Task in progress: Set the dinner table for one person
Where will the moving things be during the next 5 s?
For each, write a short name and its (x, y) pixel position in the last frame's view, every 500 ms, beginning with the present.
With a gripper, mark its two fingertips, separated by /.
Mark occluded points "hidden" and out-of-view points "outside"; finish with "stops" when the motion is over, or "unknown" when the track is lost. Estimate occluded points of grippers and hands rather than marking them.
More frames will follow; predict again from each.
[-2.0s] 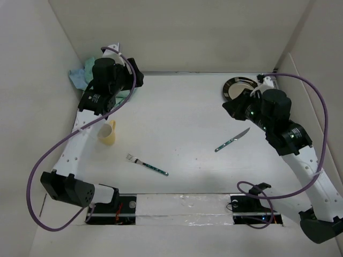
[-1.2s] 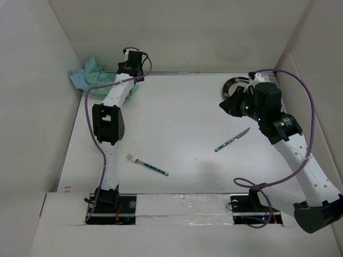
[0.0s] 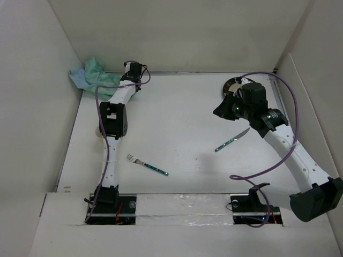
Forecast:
green patterned placemat: (101, 82) (146, 92) (157, 98) (150, 102) (155, 86) (174, 105) (171, 126) (177, 105) stops
robot's left gripper: (131, 91)/(132, 91) (180, 88)/(181, 88) (151, 87)/(153, 87) (147, 80)/(148, 79) (157, 44)/(159, 44) (145, 57)/(146, 56) (133, 94)/(134, 93) (134, 99)/(138, 97) (130, 113)/(138, 109) (138, 135)/(144, 132) (138, 142)/(144, 134)
robot's right gripper: (213, 111)/(214, 111) (214, 110)/(214, 111) (203, 115)/(214, 119) (158, 130)/(168, 130) (152, 126)/(164, 127) (187, 96)/(201, 100) (184, 144)/(197, 146) (200, 104)/(202, 105) (218, 113)/(218, 113) (216, 129)/(220, 131) (214, 127)/(219, 129)

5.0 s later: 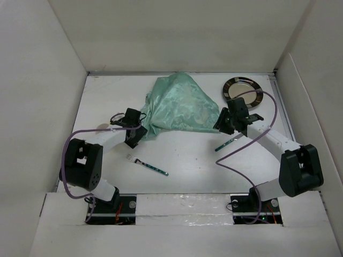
green patterned placemat: (178, 107) (178, 107) (178, 107) (177, 106) (184, 85) (181, 94) (167, 68) (169, 95) (173, 114) (176, 117) (176, 120)
robot's left gripper: (137, 143)/(144, 135) (140, 138)/(141, 137) (134, 134)/(135, 133) (132, 129)/(134, 128) (118, 58)/(120, 57) (107, 49)/(109, 47) (105, 49)/(106, 48) (116, 110)/(117, 109) (122, 124)/(123, 123) (122, 133)/(124, 132) (121, 139)/(125, 136)
robot's right gripper: (214, 127)/(219, 130) (214, 127)/(221, 131) (214, 130)/(220, 134) (214, 129)/(214, 129) (242, 63)/(242, 63) (250, 47)/(250, 47) (219, 46)/(219, 46) (216, 109)/(216, 109) (224, 129)/(224, 129) (227, 137)/(227, 137) (226, 140)/(226, 140)

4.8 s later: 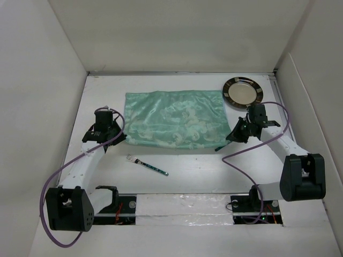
dark-rimmed plate: (243, 93) (243, 93) (243, 93) (243, 92) (242, 88) (245, 77) (204, 91) (171, 109) (172, 118) (173, 123) (173, 123)
robot's left gripper: (123, 137)/(125, 137) (118, 127)/(124, 123) (134, 96)/(136, 96) (152, 100)/(157, 100) (151, 102)/(157, 101) (151, 99)/(156, 98) (151, 93)/(156, 92) (150, 94)/(156, 93) (149, 95)/(155, 95) (150, 97)/(155, 96) (150, 104)/(155, 103)
robot's right gripper: (227, 138)/(227, 138) (225, 132)/(232, 136) (247, 104)/(251, 111) (251, 104)/(253, 113) (253, 100)/(253, 100) (262, 94)/(262, 94) (218, 87)/(218, 87) (188, 111)/(188, 111) (189, 121)/(189, 121) (194, 120)/(200, 126) (234, 131)/(238, 135)

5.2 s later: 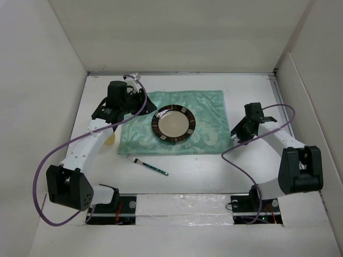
green-handled knife: (233, 139) hidden (239, 137) (249, 130) (249, 131) (249, 131) (248, 131) (237, 123) (212, 108) (202, 128) (201, 128)
robot's left gripper: (151, 108)/(156, 107) (152, 109)/(157, 108) (153, 109)/(158, 108) (153, 109)/(158, 108) (153, 110)/(158, 109) (155, 110)/(160, 110) (155, 111)/(160, 110) (155, 111)/(160, 110) (167, 99)/(176, 100) (156, 108)/(166, 107) (156, 110)/(165, 109)
robot's right gripper: (233, 136)/(238, 141) (232, 138)/(237, 143) (236, 137)/(240, 141) (250, 131)/(250, 131) (248, 121)/(254, 126) (241, 133)/(247, 138) (242, 133)/(246, 137) (249, 130)/(249, 130) (208, 116)/(209, 116) (201, 132)/(202, 132) (201, 131)/(201, 131)

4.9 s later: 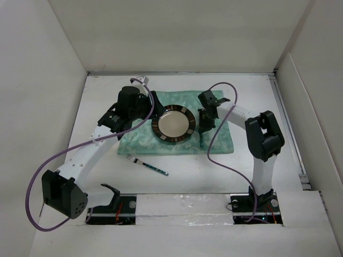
green-handled fork: (147, 165) (147, 165) (147, 165) (147, 165) (146, 169) (140, 129) (146, 124) (145, 125) stops
robot's left gripper: (156, 110)/(165, 109) (155, 110)/(165, 109) (151, 79)/(153, 79) (134, 82)/(143, 80) (131, 83)/(140, 81) (120, 82)/(131, 79) (124, 102)/(134, 99) (125, 105)/(135, 102) (125, 101)/(133, 98) (124, 84)/(130, 82) (125, 89)/(132, 86)
robot's right gripper: (201, 132)/(201, 132) (200, 127)/(206, 127) (171, 136)/(171, 136) (152, 169)/(159, 163) (152, 172)/(152, 172) (143, 135)/(144, 134) (147, 130)/(148, 130) (144, 130)/(145, 130) (139, 129)/(147, 130) (107, 118)/(117, 118) (107, 133)/(120, 133)

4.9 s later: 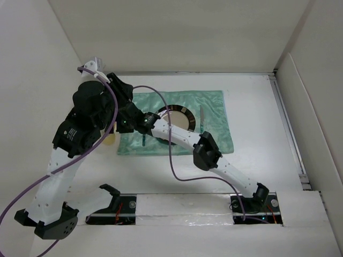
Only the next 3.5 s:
yellow mug: (106, 133) (109, 135) (129, 120) (191, 76) (216, 89) stops
robot's left gripper: (125, 88)/(132, 86) (122, 89)/(129, 87) (120, 89)/(127, 87) (132, 97)/(141, 95) (141, 96)/(149, 94) (143, 96)/(152, 95) (142, 98)/(153, 96) (133, 74)/(148, 70)
robot's right gripper: (105, 131)/(118, 131) (113, 133)/(115, 133) (125, 119)/(126, 119) (209, 75)/(209, 75) (225, 89)/(226, 89) (225, 92)/(225, 92) (220, 84)/(230, 88) (255, 54)/(256, 55)

